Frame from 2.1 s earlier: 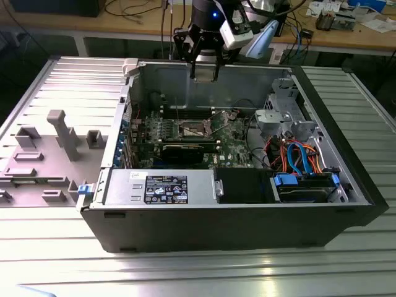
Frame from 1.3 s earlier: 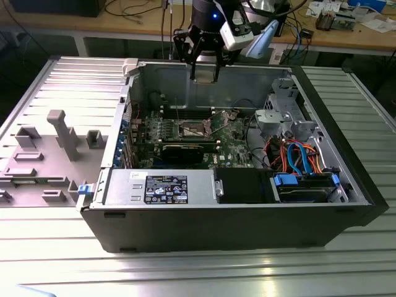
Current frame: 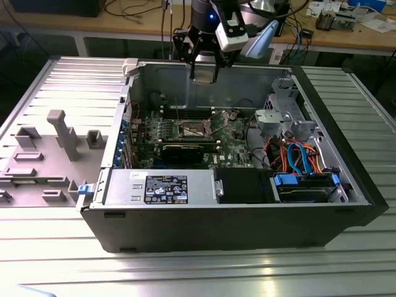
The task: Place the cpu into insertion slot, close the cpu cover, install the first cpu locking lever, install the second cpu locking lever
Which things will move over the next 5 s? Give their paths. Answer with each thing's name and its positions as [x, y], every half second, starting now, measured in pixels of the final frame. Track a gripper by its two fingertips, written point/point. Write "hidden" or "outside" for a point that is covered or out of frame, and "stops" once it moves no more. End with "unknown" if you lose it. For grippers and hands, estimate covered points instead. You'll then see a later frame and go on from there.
gripper: [213, 79]/[194, 77] [212, 80]/[193, 77] [212, 81]/[194, 78] [212, 83]/[194, 79] [213, 85]/[194, 80] stops

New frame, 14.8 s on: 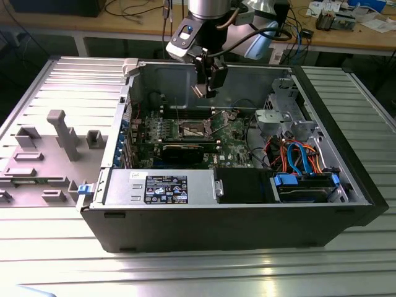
gripper: [209, 96]/[202, 85] [209, 98]/[202, 86] [208, 99]/[202, 87] [207, 102]/[202, 90] stops

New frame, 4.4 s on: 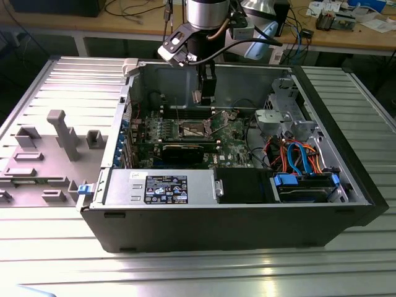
silver square CPU chip: [203, 97] [203, 97] [203, 97] [203, 98] [202, 99] [202, 99] [202, 99] [201, 100] [200, 102] [200, 104] [199, 106]
gripper: [205, 104]/[203, 92] [205, 104]/[203, 92] [205, 104]/[203, 92] [204, 106]/[202, 94] [204, 106]/[202, 94] [204, 106]/[202, 94] [204, 106]/[202, 94] [202, 107]/[201, 95] [202, 109]/[200, 97] [202, 111]/[200, 99] [201, 114]/[200, 102]

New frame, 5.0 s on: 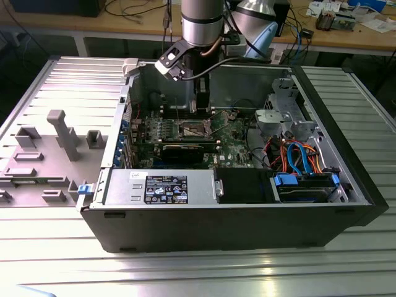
silver square CPU chip: [199, 106] [198, 109] [197, 111] [196, 114] [195, 116] [195, 117] [194, 119] [194, 121] stops
gripper: [201, 114]/[200, 102] [199, 118]/[197, 106] [197, 120]/[196, 109] [196, 120]/[195, 109] [196, 121]/[195, 109] [195, 121]/[194, 109] [194, 125]/[194, 113] [194, 128]/[193, 116] stops

